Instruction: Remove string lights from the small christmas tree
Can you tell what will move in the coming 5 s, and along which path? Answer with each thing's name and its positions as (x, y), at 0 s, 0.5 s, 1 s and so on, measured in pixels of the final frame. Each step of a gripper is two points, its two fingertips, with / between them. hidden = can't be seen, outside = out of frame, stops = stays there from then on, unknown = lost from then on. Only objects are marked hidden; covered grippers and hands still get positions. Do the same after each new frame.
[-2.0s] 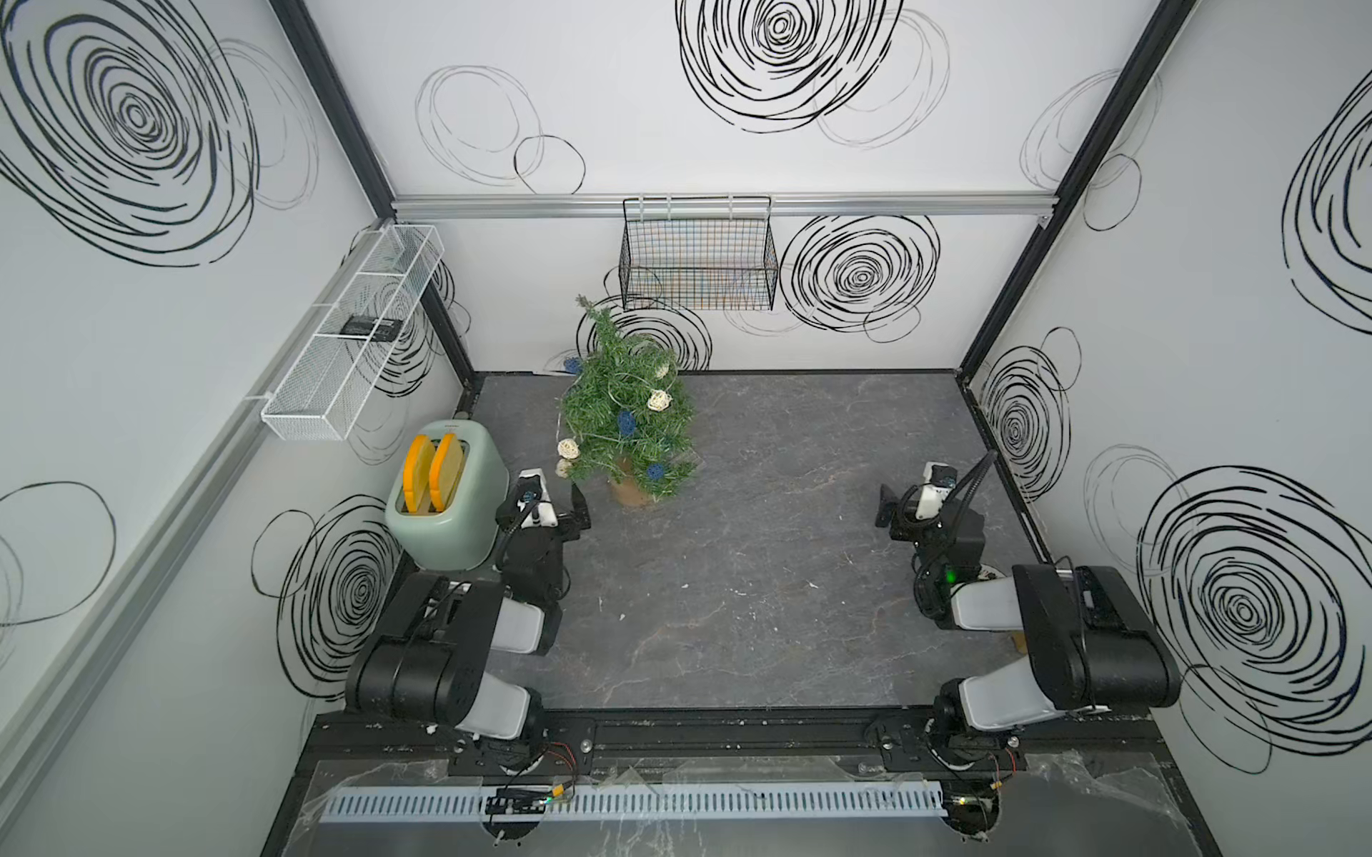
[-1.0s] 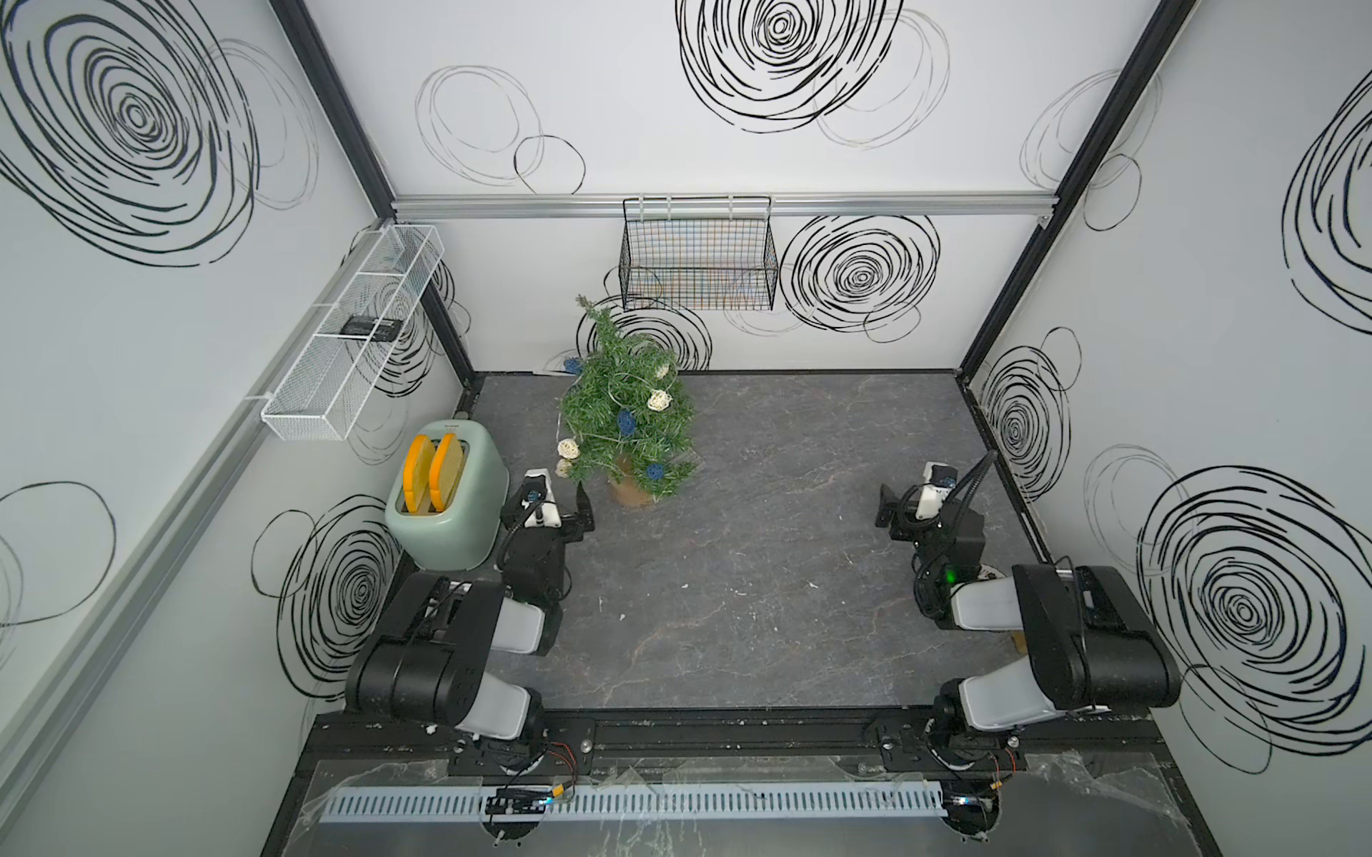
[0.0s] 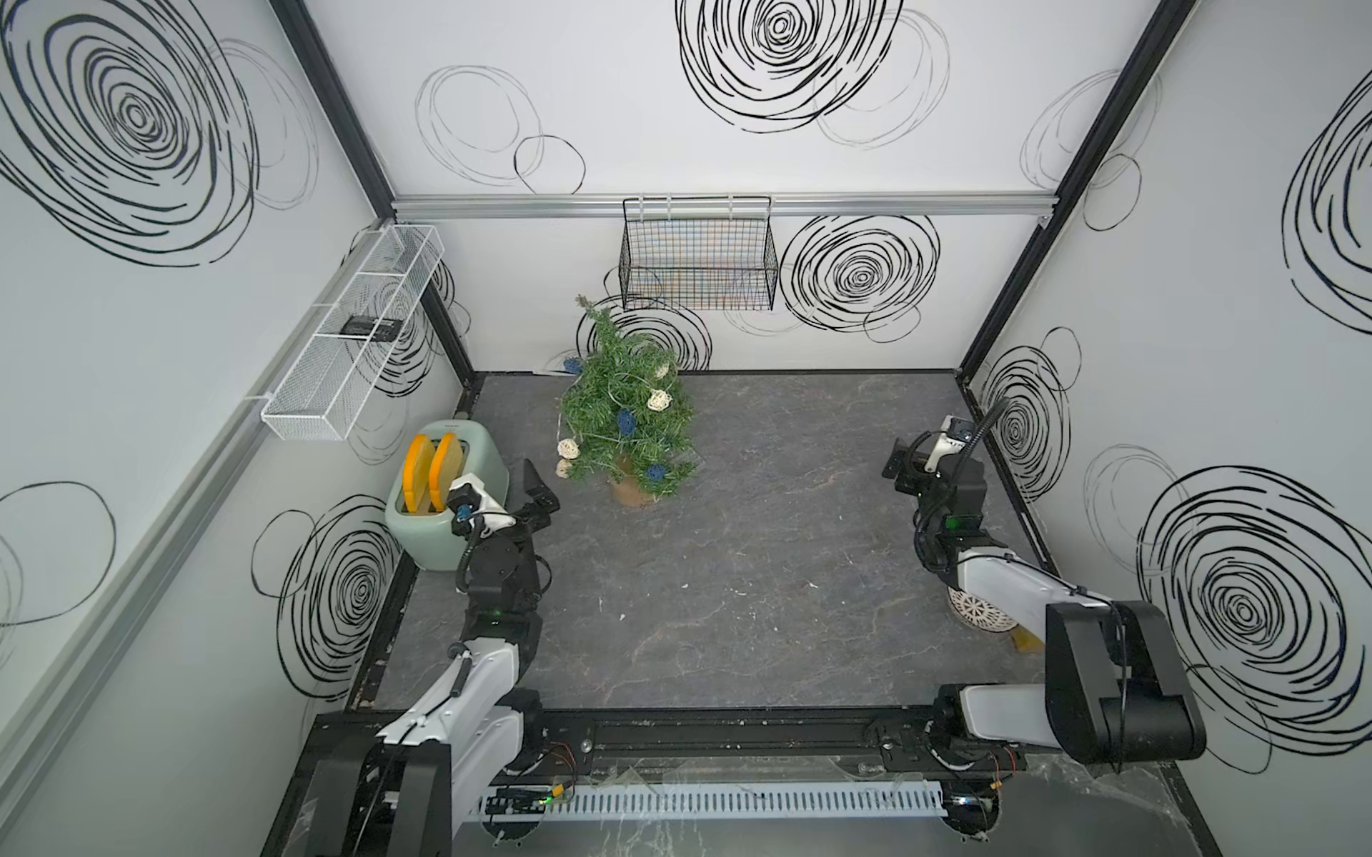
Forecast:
small green christmas tree: (626, 409) (626, 409) (626, 409) (626, 409) (626, 409) (627, 409) (630, 408) (646, 408) (681, 423) (708, 439) (725, 448)
string lights with blue and white balls: (615, 422) (615, 422) (615, 422) (615, 422) (615, 422) (615, 422) (617, 423) (633, 426) (668, 433) (694, 446) (710, 454)
robot's left gripper: (475, 486)/(526, 462) (498, 471)/(531, 442) (525, 445)/(543, 413) (528, 430)/(540, 398) (536, 434)/(546, 410) (562, 437)/(570, 419) (595, 446)/(601, 431) (631, 444)/(637, 432) (676, 454)/(683, 444) (698, 492)/(705, 481) (639, 504)/(649, 483)
robot's right gripper: (899, 441)/(952, 456) (900, 451)/(925, 486) (860, 441)/(883, 470) (865, 431)/(884, 462) (867, 426)/(883, 456) (854, 437)/(867, 462) (827, 442)/(840, 465) (826, 445)/(839, 467) (825, 446)/(838, 469) (827, 448)/(840, 470) (850, 436)/(866, 462)

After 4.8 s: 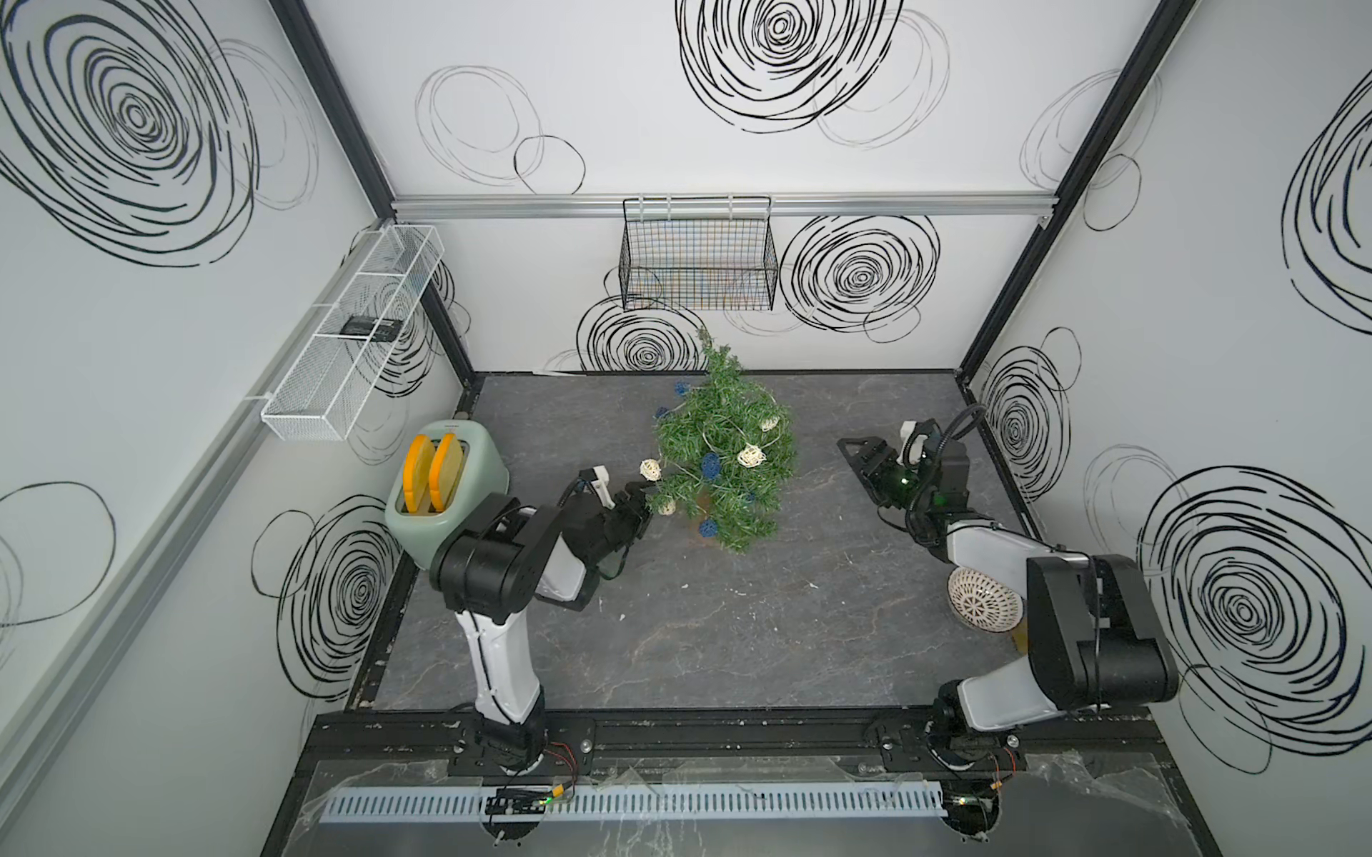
string lights with blue and white balls: (710, 454) (710, 454) (710, 454) (709, 454) (708, 456) (706, 457) (711, 456) (744, 442) (750, 417) (738, 404) (723, 395)
robot's left gripper: (658, 502)/(667, 484) (618, 501)/(633, 477) (620, 468)/(650, 448) (630, 470)/(662, 462) (635, 472)/(667, 465) (637, 472)/(668, 466) (628, 468)/(657, 460) (617, 448)/(645, 439) (603, 419)/(630, 406) (614, 359)/(641, 348) (645, 314)/(670, 312)
robot's right gripper: (839, 442)/(854, 467) (866, 429)/(884, 454) (796, 449)/(813, 444) (742, 458)/(758, 451) (742, 457)/(750, 454) (711, 449)/(719, 442) (746, 468)/(752, 462) (856, 409)/(864, 408) (878, 305)/(885, 306) (813, 226)/(818, 226) (777, 211)/(781, 209)

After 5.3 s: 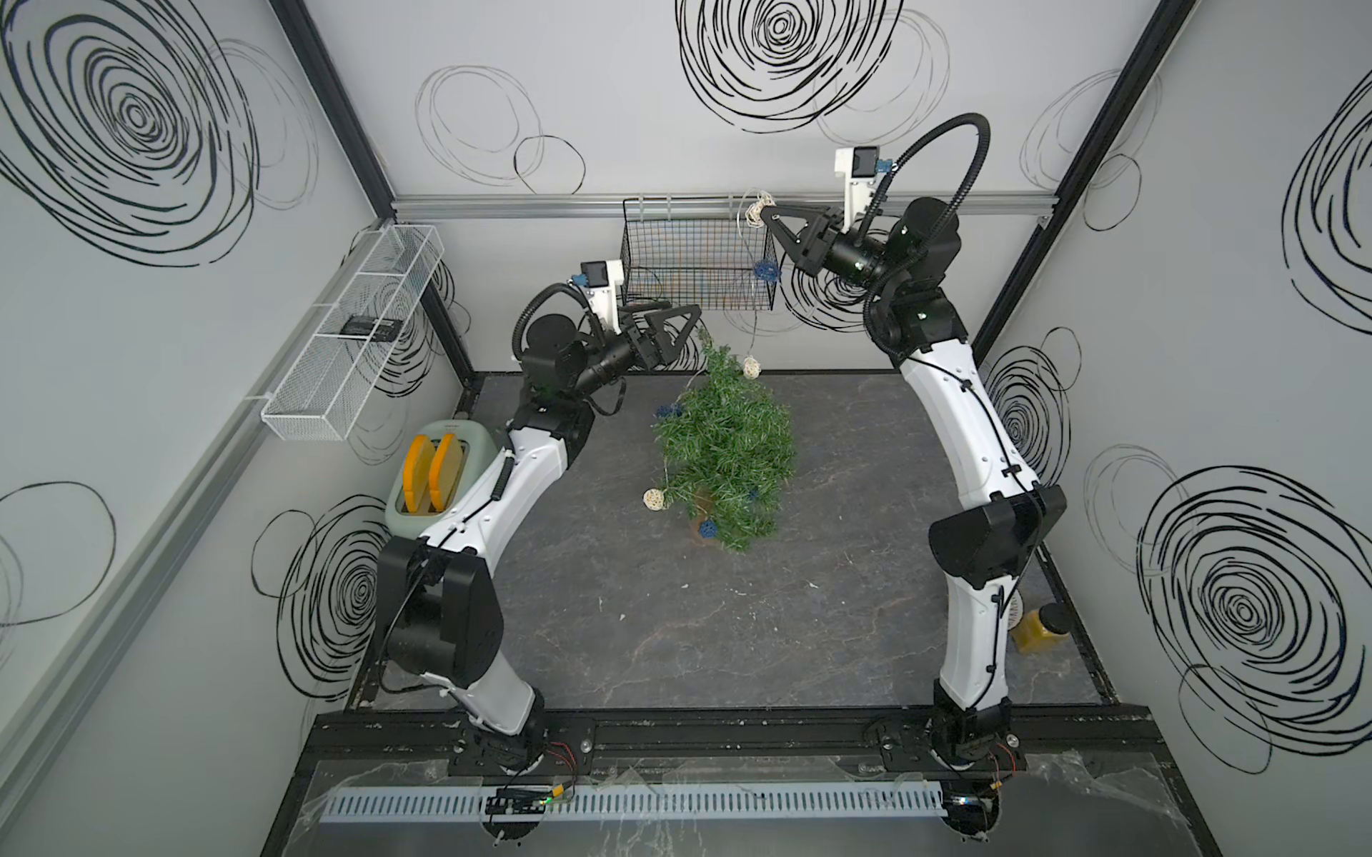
string lights with blue and white balls: (714, 390) (705, 394) (701, 396) (699, 398) (697, 409) (670, 407) (637, 402) (611, 403) (600, 417) (610, 450) (637, 483)
robot's left gripper: (672, 305)/(700, 310) (708, 309)/(739, 323) (716, 310)/(737, 320) (718, 302)/(723, 304) (720, 294)/(720, 294) (691, 268)/(692, 268) (609, 265)/(610, 265) (547, 284)/(548, 284) (537, 295)/(538, 295) (564, 343)/(564, 343) (619, 396)/(619, 397)
robot's right gripper: (764, 210)/(767, 209) (733, 224)/(736, 222) (723, 226)/(726, 224) (718, 239)/(721, 237) (753, 265)/(766, 265) (799, 299)/(812, 296) (815, 321)/(829, 315) (822, 341)/(834, 335) (830, 372)/(843, 360) (775, 457)/(792, 427) (715, 564)/(735, 518)

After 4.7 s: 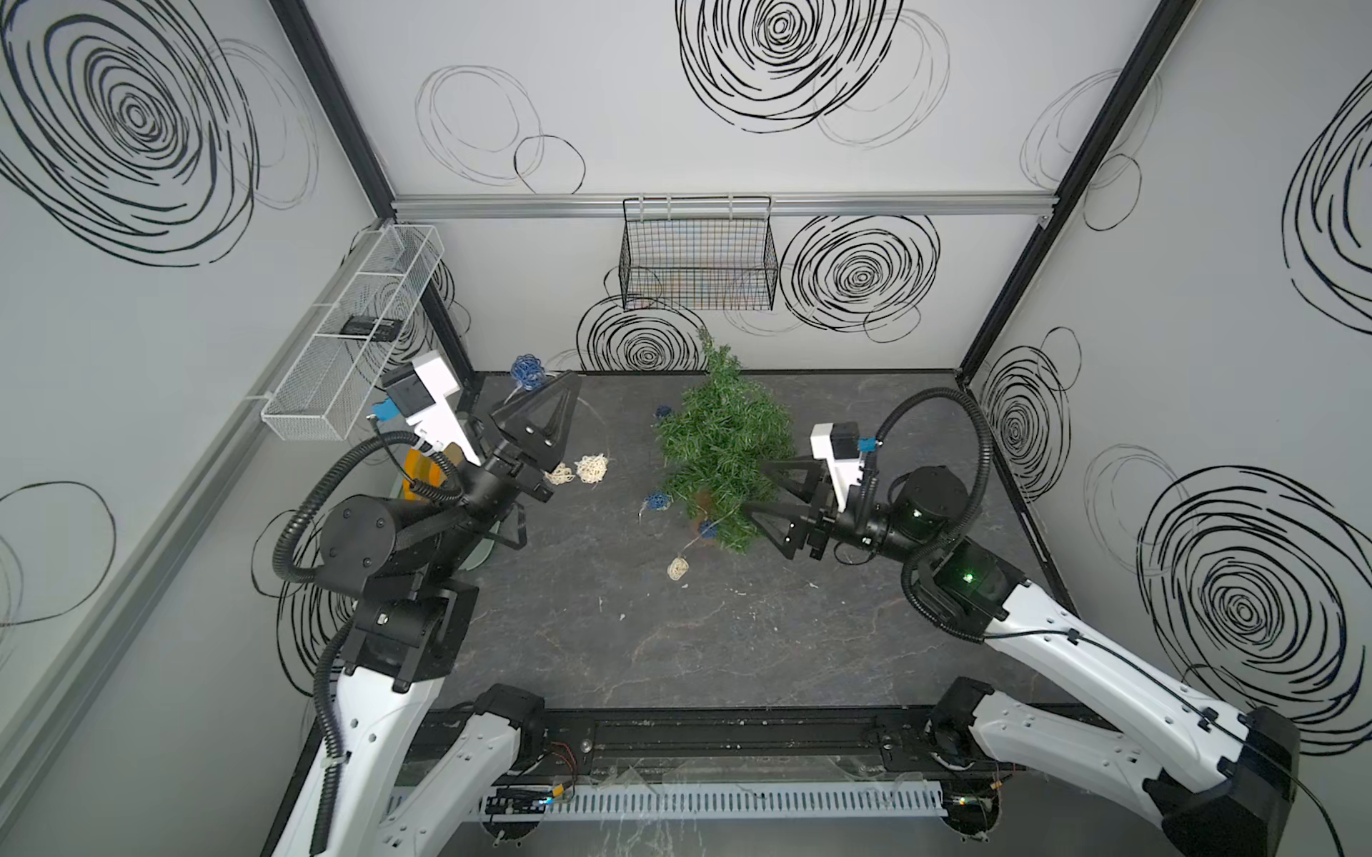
string lights with blue and white balls: (615, 476) (652, 488) (712, 519) (734, 524) (745, 522) (762, 517) (797, 493) (809, 452) (805, 442) (813, 403) (820, 365)
robot's left gripper: (578, 372)/(579, 373) (651, 411)/(651, 412) (755, 457)/(755, 458) (788, 464)/(789, 465) (805, 462)/(805, 463) (821, 464)/(822, 464) (849, 425)/(850, 426) (856, 377)/(857, 378) (872, 349)/(872, 349) (859, 306)/(860, 307) (852, 272)/(853, 272)
robot's right gripper: (740, 507)/(758, 468) (713, 583)/(734, 536) (733, 589)/(755, 537) (757, 577)/(782, 523) (754, 563)/(770, 532) (785, 521)/(787, 519) (853, 445)/(856, 444) (881, 398)/(883, 397) (860, 404)/(862, 404) (907, 291)/(909, 290) (933, 236)/(935, 236)

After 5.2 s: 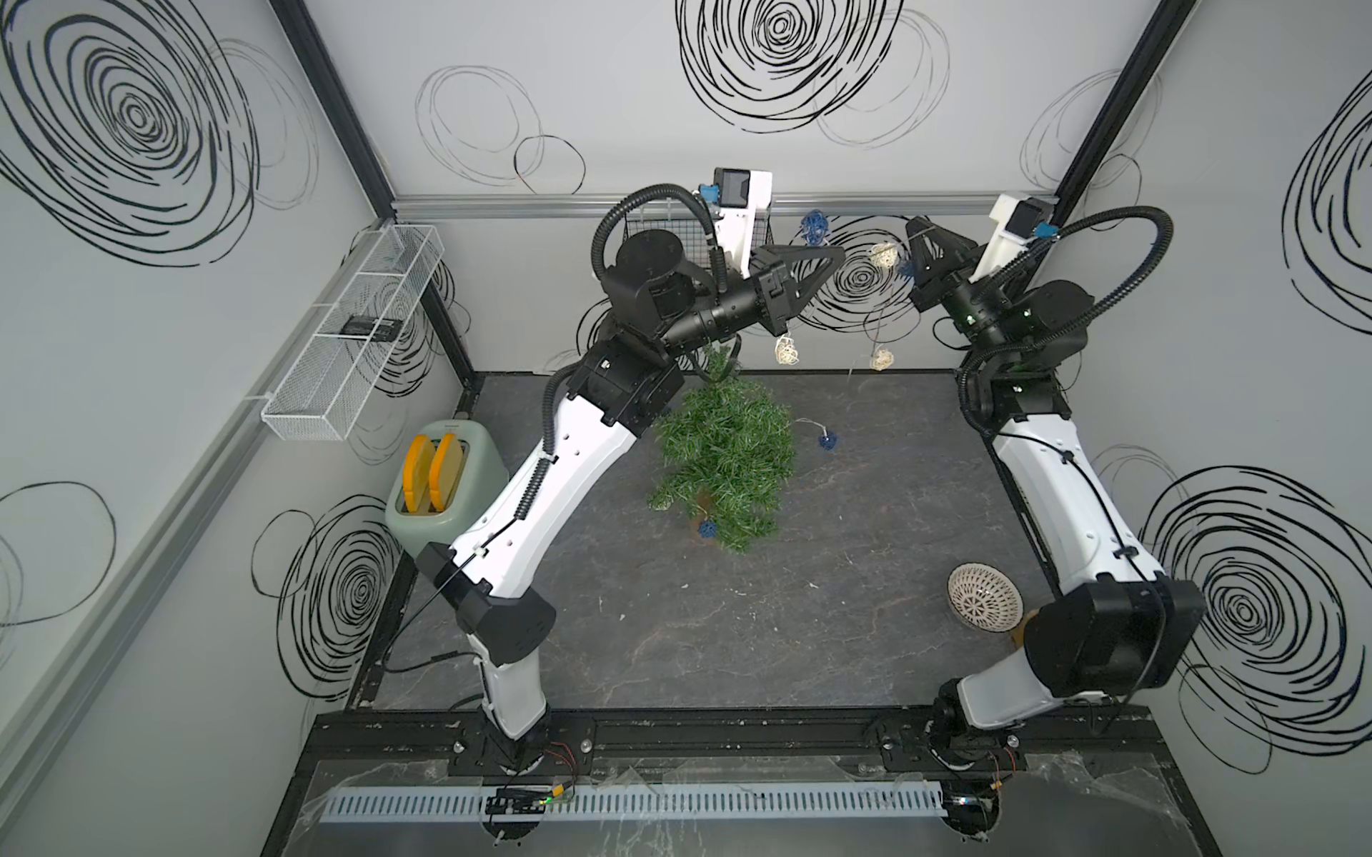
string lights with blue and white balls: (823, 349) (787, 315) (756, 292) (742, 316) (717, 363) (724, 381) (715, 390) (712, 387) (708, 386) (704, 383) (699, 379)
robot's left gripper: (842, 253)/(843, 253) (774, 205)/(775, 205) (711, 184)/(712, 184) (690, 246)/(690, 246) (641, 283)/(655, 276) (646, 293)/(661, 290) (692, 304)/(713, 312) (684, 329)/(710, 337) (691, 325)/(716, 335) stops
robot's right gripper: (914, 222)/(916, 221) (864, 177)/(866, 175) (806, 188)/(807, 187) (792, 197)/(793, 195) (723, 254)/(724, 253) (714, 273)/(715, 272) (702, 284)/(703, 283) (705, 269)/(705, 268) (700, 266)/(701, 265) (690, 269)/(690, 268) (685, 269)/(685, 268)

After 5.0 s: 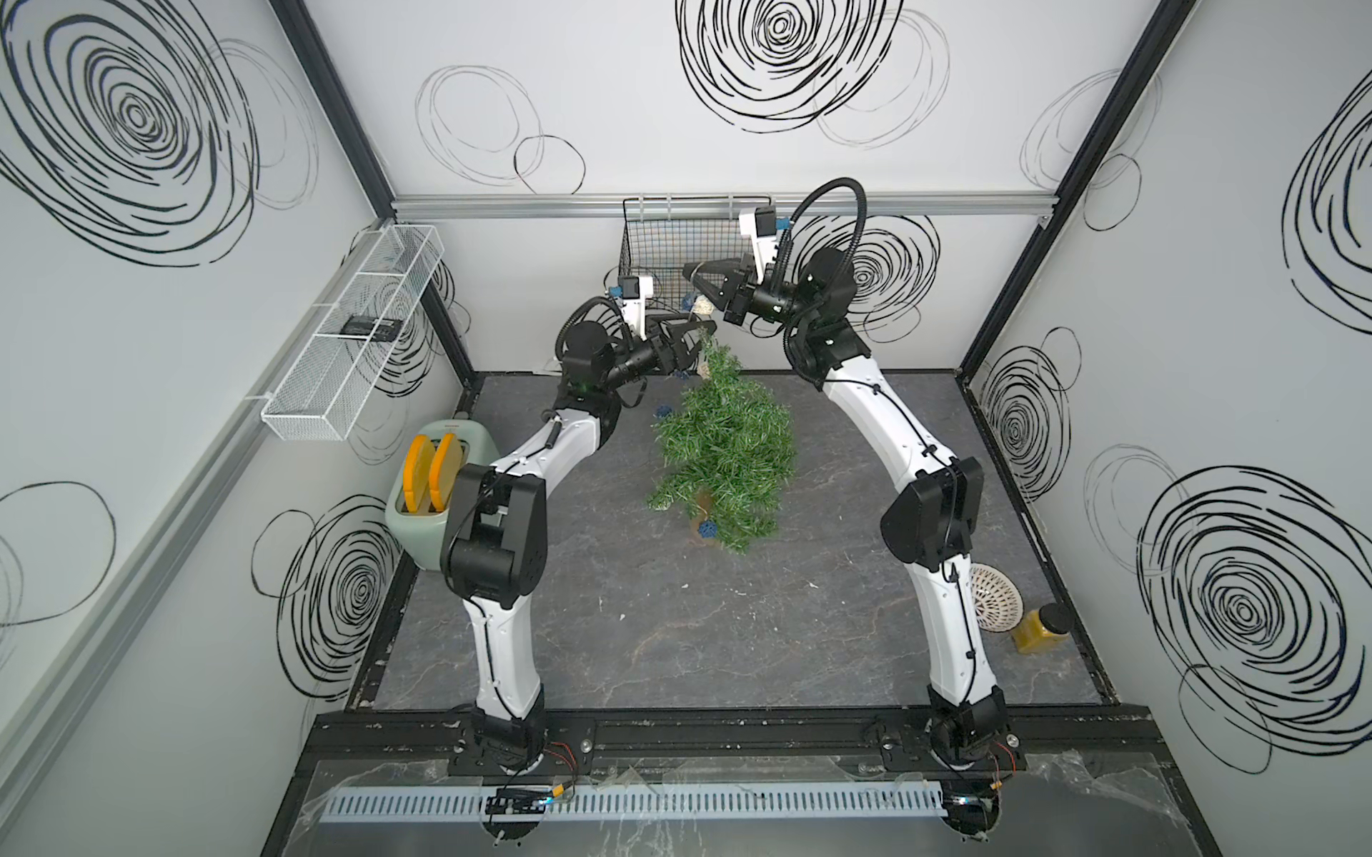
string lights with blue and white balls: (699, 379) (695, 379) (693, 378) (694, 372) (692, 356) (685, 336) (655, 326) (614, 331) (580, 344) (550, 348) (527, 341)
robot's left gripper: (696, 316)/(715, 325) (701, 320)/(715, 325) (708, 320)/(708, 320) (707, 313)/(707, 313) (710, 280)/(711, 280) (702, 262)/(703, 262) (667, 234)/(667, 234) (584, 230)/(585, 230) (542, 255)/(542, 255) (479, 225)/(480, 225) (453, 200)/(454, 200)
robot's right gripper: (685, 269)/(685, 268) (675, 276)/(675, 274) (675, 290)/(675, 289) (724, 277)/(734, 265) (816, 303)/(830, 299) (833, 330)/(848, 327) (844, 333)/(860, 331) stops

